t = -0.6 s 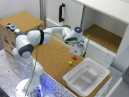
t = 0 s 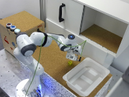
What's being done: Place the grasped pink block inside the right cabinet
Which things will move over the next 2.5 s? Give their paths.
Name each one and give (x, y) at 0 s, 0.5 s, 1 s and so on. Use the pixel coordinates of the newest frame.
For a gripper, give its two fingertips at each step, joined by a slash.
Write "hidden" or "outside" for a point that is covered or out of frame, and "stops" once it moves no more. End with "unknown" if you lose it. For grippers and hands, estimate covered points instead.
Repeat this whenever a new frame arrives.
pinkish-red block: hidden (75, 57) hidden hidden hidden (80, 48)
gripper: (77, 55)/(70, 53) (77, 57)/(71, 55) (78, 56)/(71, 54) (78, 56)/(73, 55) (78, 55)/(76, 54) (83, 46)/(81, 45)

